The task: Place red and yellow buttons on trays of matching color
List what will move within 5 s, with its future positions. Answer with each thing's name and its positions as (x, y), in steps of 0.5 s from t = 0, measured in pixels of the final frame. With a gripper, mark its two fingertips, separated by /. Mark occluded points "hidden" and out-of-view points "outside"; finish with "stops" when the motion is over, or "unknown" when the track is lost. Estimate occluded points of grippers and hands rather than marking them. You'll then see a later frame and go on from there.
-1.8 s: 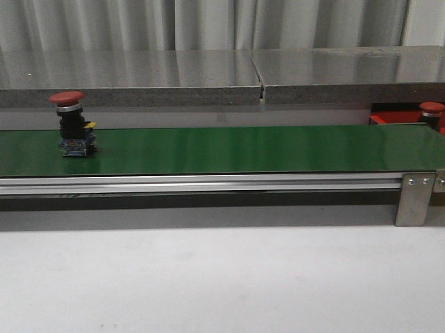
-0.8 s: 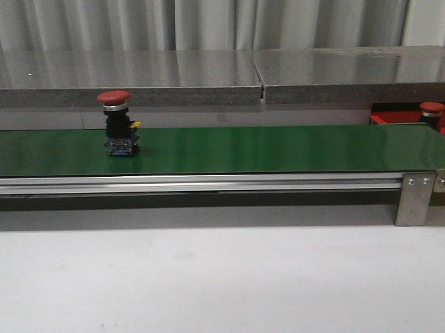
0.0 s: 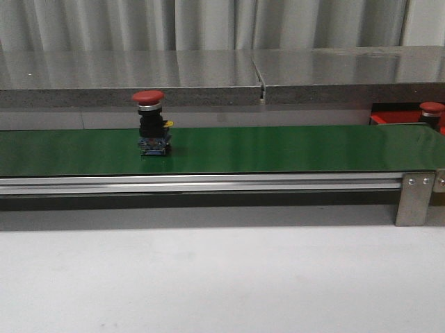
red mushroom push button: (152, 123) (175, 123) (196, 122) (218, 122) (239, 121) (259, 121) (281, 121) (303, 121) (325, 120) (363, 98) (410, 58)
yellow mushroom push button: hidden hidden hidden hidden (3, 128) (16, 126) (37, 126) (58, 125) (79, 125) (103, 125) (126, 124)
robot's right gripper: outside outside outside outside outside outside outside (361, 91)/(397, 90) (327, 117)/(358, 114) (331, 119)/(347, 117) (421, 46)/(439, 48)

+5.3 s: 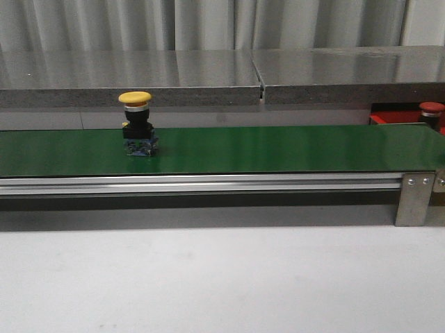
yellow mushroom push button: (138, 124) (161, 123) (183, 123) (203, 123) (224, 122) (245, 122) (266, 122) (289, 121) (312, 121) (334, 121) (353, 121)
robot's right gripper: outside outside outside outside outside outside outside outside (401, 119)/(429, 115) (352, 123)/(380, 116) (340, 116)/(359, 113)

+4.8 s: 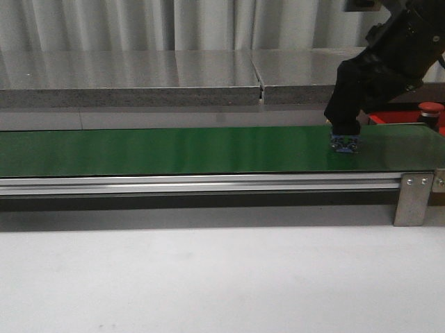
yellow mushroom push button: (346, 121) (363, 121) hidden hidden hidden hidden hidden hidden hidden hidden hidden
robot's right gripper: (340, 112)/(367, 107) (345, 116)/(361, 114) outside outside outside outside outside outside outside outside outside

